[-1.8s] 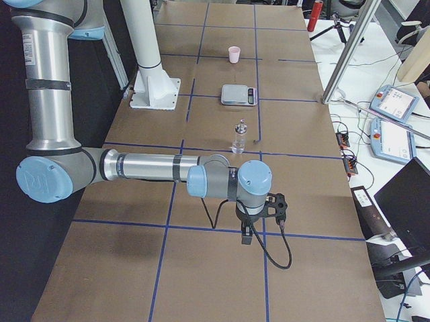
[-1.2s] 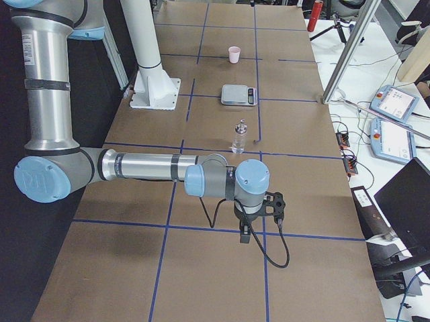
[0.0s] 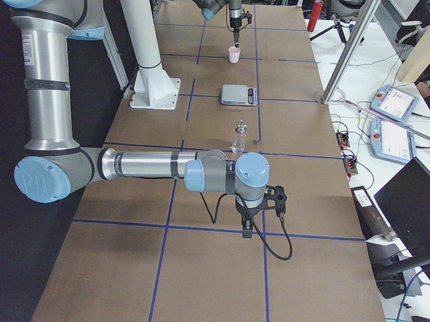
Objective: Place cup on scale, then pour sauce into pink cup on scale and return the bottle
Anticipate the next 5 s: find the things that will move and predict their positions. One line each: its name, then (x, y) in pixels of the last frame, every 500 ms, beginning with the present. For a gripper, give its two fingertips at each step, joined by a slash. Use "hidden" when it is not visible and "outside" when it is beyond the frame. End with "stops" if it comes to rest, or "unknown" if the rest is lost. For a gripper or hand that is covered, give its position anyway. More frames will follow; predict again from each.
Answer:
pink cup: (234, 54) (234, 54) (234, 54) (236, 52) (237, 59) (237, 70) (237, 81) (237, 85) hidden (237, 85) (237, 85)
robot's left gripper: (238, 42)/(237, 48) (235, 46)/(235, 52) (235, 50)/(234, 53) (235, 50)/(235, 50) (242, 50)/(242, 50) (238, 71)/(238, 71) (237, 81)/(237, 82) (236, 79)/(237, 82) (244, 63)/(244, 69) (266, 33)/(263, 40) (274, 11)/(269, 19)
robot's right gripper: (246, 208)/(246, 233) (246, 208)/(246, 233) (246, 207)/(246, 232) (248, 202)/(249, 227) (248, 198)/(250, 223) (247, 197)/(248, 221) (249, 191)/(251, 215) (253, 176)/(256, 200) (252, 131)/(254, 151) (240, 103)/(240, 119) (229, 99)/(227, 113)

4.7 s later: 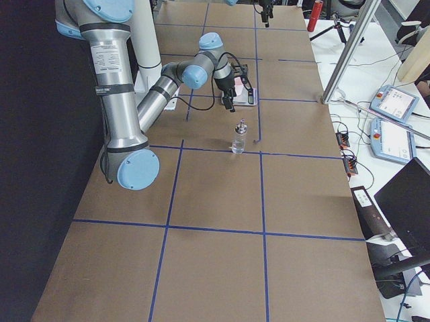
clear glass sauce bottle: (239, 138) (239, 138) (239, 138) (239, 138) (239, 138) (239, 138) (243, 128) (245, 109) (246, 100) stops
robot's left gripper: (271, 21)/(267, 29) (274, 9)/(269, 18) stops
robot's right gripper: (235, 98)/(234, 112) (226, 105)/(223, 119) (230, 120)/(226, 133) (236, 131)/(233, 144) (239, 136)/(238, 148) (243, 136)/(242, 148) (248, 129)/(248, 138) (249, 106)/(252, 112) (251, 104)/(256, 104) (249, 102)/(253, 97) (247, 101)/(250, 93)

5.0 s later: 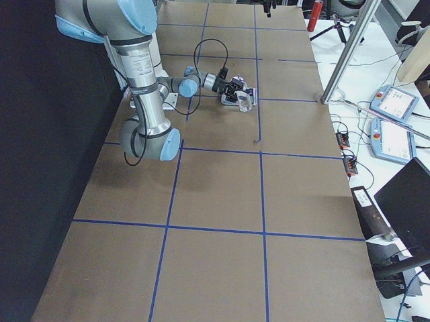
clear glass sauce bottle: (243, 99) (245, 95) (246, 91) (248, 87) (248, 88) (247, 94) (246, 96) (246, 96) (246, 100) (244, 113) (243, 126)
robot's right gripper: (247, 101)/(250, 93) (248, 98)/(252, 88) (250, 96)/(253, 84) (251, 93)/(254, 81) (251, 93)/(254, 81) (250, 98)/(252, 87) (247, 99)/(249, 92) (245, 95)/(249, 93) (252, 103)/(254, 107) (251, 114)/(250, 123) (249, 127)/(248, 136)

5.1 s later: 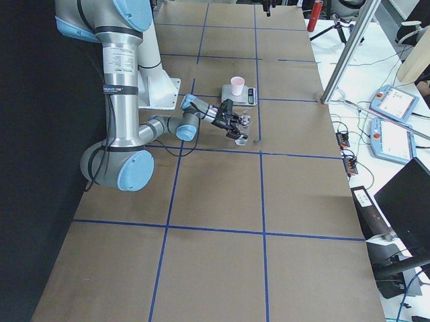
clear glass sauce bottle: (243, 129) (242, 133) (241, 137) stops
robot's left gripper: (274, 9)/(269, 18) (274, 10)/(269, 18) (274, 10)/(269, 18) (274, 10)/(269, 18) (274, 10)/(269, 18) (274, 9)/(269, 18) (273, 9)/(268, 17) (269, 10)/(264, 18) outside/(266, 4) outside outside/(250, 0)
robot's right gripper: (249, 129)/(248, 138) (248, 137)/(247, 146) (247, 139)/(246, 148) (245, 136)/(244, 149) (234, 132)/(234, 144) (220, 129)/(221, 141) (213, 109)/(212, 124) (227, 117)/(230, 134) (241, 168)/(248, 188) (244, 184)/(252, 205) (239, 193)/(245, 215)

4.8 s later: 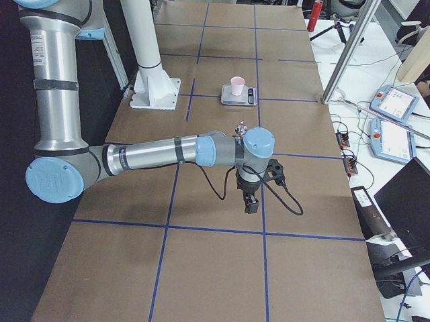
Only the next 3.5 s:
robot's right gripper: (240, 189)/(247, 211) (238, 201)/(243, 223) (245, 200)/(247, 222) (251, 197)/(252, 220) (252, 196)/(254, 219) stops

